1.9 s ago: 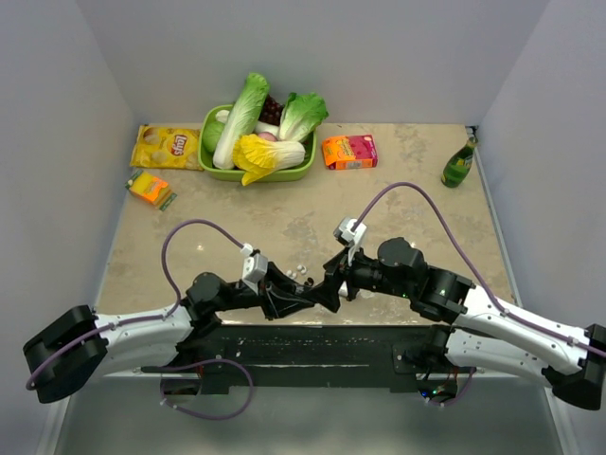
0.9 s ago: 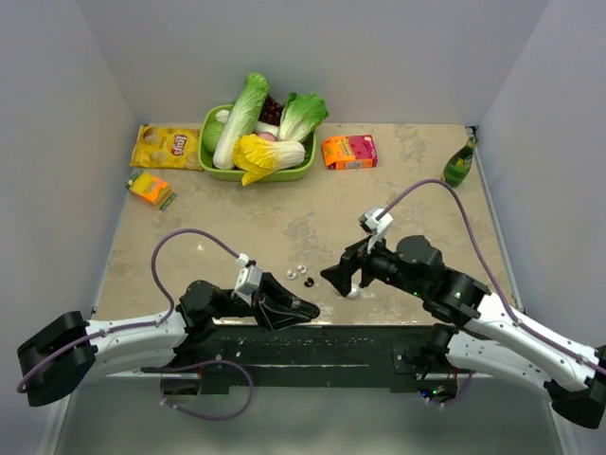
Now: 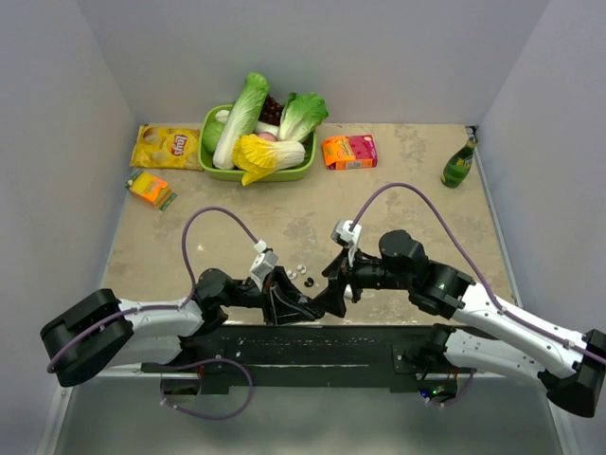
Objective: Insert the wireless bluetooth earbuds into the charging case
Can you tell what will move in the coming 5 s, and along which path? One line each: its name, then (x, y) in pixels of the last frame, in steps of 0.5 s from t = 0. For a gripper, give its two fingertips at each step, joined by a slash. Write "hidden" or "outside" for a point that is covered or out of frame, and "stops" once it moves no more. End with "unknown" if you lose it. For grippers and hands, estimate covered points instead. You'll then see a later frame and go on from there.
black charging case: (311, 307) (308, 304) (305, 302) (305, 299) (301, 295) (294, 288) stops
robot's left gripper: (317, 309)/(315, 317) (317, 306)/(315, 314) (311, 306)/(309, 315) (311, 303)/(309, 312) (307, 300)/(307, 308) (299, 292)/(299, 301) stops
robot's right gripper: (310, 303)/(322, 274) (308, 304)/(320, 275) (307, 299)/(321, 272) (311, 292)/(327, 266) (322, 272)/(346, 249) (333, 278)/(337, 276) (318, 287)/(318, 286) (314, 282)/(314, 282) (313, 276)/(314, 275) (309, 278)/(319, 272) (305, 277)/(315, 272)

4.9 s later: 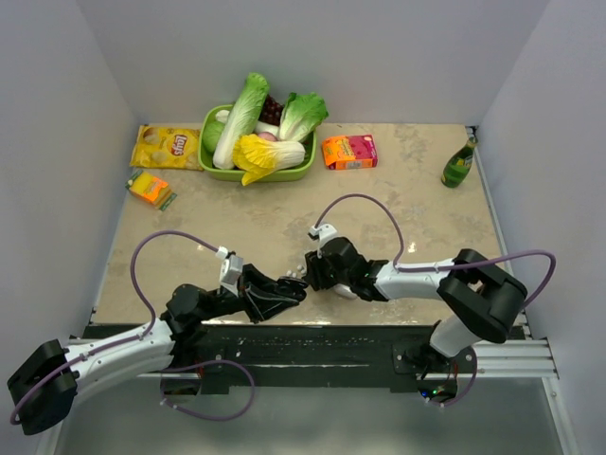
black charging case: (293, 287) (293, 287) (293, 287) (298, 291) (305, 296) (308, 297) stops
black earbud: (306, 280) (309, 279) (313, 278) (333, 250) (333, 286) (326, 301) (316, 301) hidden hidden hidden hidden
robot's left gripper: (297, 292)/(298, 301) (297, 292)/(298, 301) (297, 292)/(298, 301) (302, 295)/(303, 303) (308, 304)/(307, 313) (313, 302)/(312, 310) stops
robot's right gripper: (306, 277)/(317, 272) (302, 278)/(311, 273) (311, 274)/(311, 274) (336, 237)/(336, 236) (333, 289)/(333, 289) (324, 297)/(324, 296) (318, 299)/(318, 299) (317, 297)/(317, 296) (315, 298)/(315, 298) (315, 301)/(317, 293) (328, 277)/(334, 263)

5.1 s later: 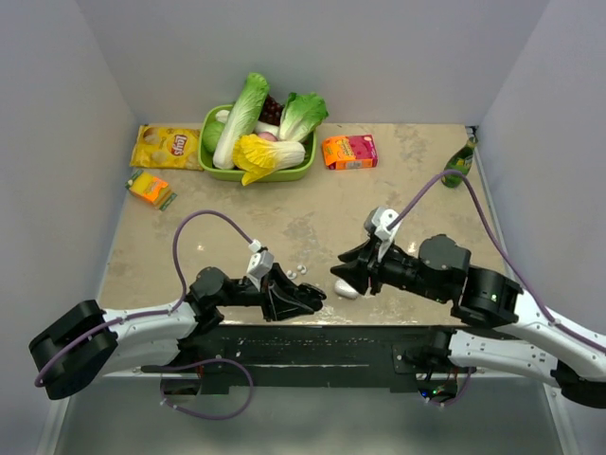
black charging case: (312, 296) (311, 296) (309, 286) (296, 255) (275, 238) (268, 232) stops
robot's left gripper: (314, 301)/(313, 310) (314, 301)/(313, 309) (314, 297)/(313, 306) (288, 237)/(294, 238) (272, 237)/(281, 235) (245, 239)/(270, 231) (239, 247)/(260, 238) (292, 260)/(318, 258) (330, 275)/(359, 285) (329, 280)/(359, 292) (328, 280)/(359, 291)
robot's right gripper: (329, 268)/(336, 257) (319, 273)/(325, 266) (312, 286)/(318, 277) (324, 273)/(338, 263) (321, 278)/(337, 267) (322, 277)/(339, 265) (334, 268)/(366, 258) (351, 260)/(385, 256) (361, 260)/(394, 258) stops

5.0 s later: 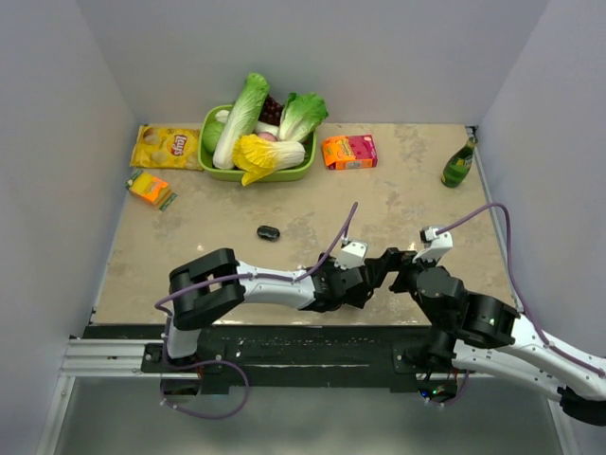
white charging case: hidden hidden hidden hidden hidden (308, 276) (298, 284) (297, 281) stops
robot's left gripper: (328, 280)/(359, 291) (329, 283)/(359, 294) (333, 286)/(364, 295) (335, 287)/(365, 295) (337, 288)/(361, 294) (308, 279)/(332, 286) (293, 273)/(309, 295) (293, 265)/(308, 292) stops
robot's right gripper: (366, 259)/(398, 257) (367, 258)/(399, 256) (369, 255)/(401, 254) (368, 257)/(400, 255) (368, 257)/(400, 256) (387, 221)/(420, 223) (339, 235)/(375, 223) (300, 270)/(327, 249) (291, 281)/(316, 259) (293, 283)/(319, 262) (296, 277)/(323, 257)

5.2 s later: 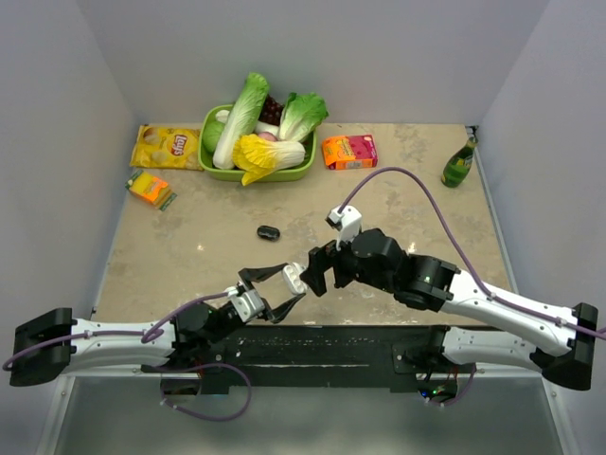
white charging case: (294, 278) (294, 278) (294, 278) (295, 277) (298, 273) (302, 267) (312, 271) (320, 288) (318, 289) stops
robot's left gripper: (289, 265)/(305, 291) (289, 265)/(305, 291) (288, 265)/(304, 291) (288, 265)/(304, 291) (287, 263)/(304, 289) (285, 261)/(308, 292) (295, 273)/(309, 309) (314, 281)/(318, 308) (317, 287)/(318, 312) (320, 291)/(320, 304) (319, 284)/(320, 305)
robot's right gripper: (302, 274)/(329, 255) (294, 277)/(316, 259) (297, 276)/(310, 265) (298, 274)/(306, 268) (301, 272)/(301, 271) (308, 258)/(309, 257) (328, 258)/(328, 257) (322, 283)/(323, 281) (323, 283)/(323, 282) (319, 281)/(319, 279) (317, 281)/(318, 280)

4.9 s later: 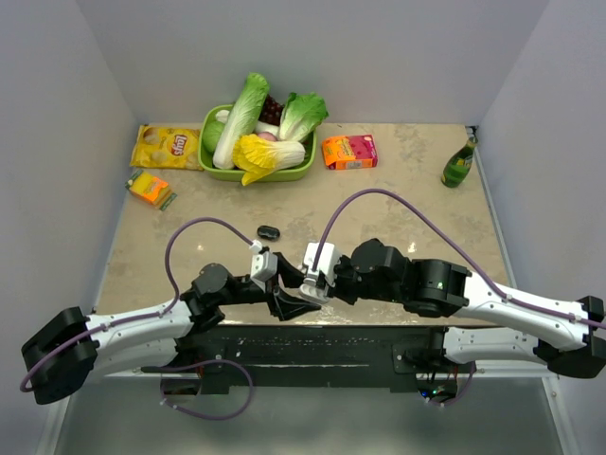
white charging case: (314, 290) (314, 290) (314, 290) (313, 289) (313, 289) (313, 289) (312, 290) (309, 291) (285, 277) (269, 268) (271, 269)
robot's left gripper: (319, 284)/(320, 306) (319, 284)/(320, 305) (318, 285)/(319, 306) (319, 287)/(319, 304) (319, 288)/(319, 302) (319, 286)/(319, 303) (319, 292)/(319, 301) (315, 294)/(316, 304) (291, 277)/(294, 286) (278, 269)/(281, 277) (277, 271)/(280, 279)
robot's right gripper: (317, 281)/(318, 280) (317, 282)/(317, 281) (316, 282)/(317, 280) (317, 281)/(317, 280) (316, 281)/(317, 280) (316, 282)/(317, 280) (316, 282)/(317, 281) (310, 289)/(319, 265) (323, 251)/(345, 234) (308, 281)/(320, 271) (303, 270)/(309, 266)

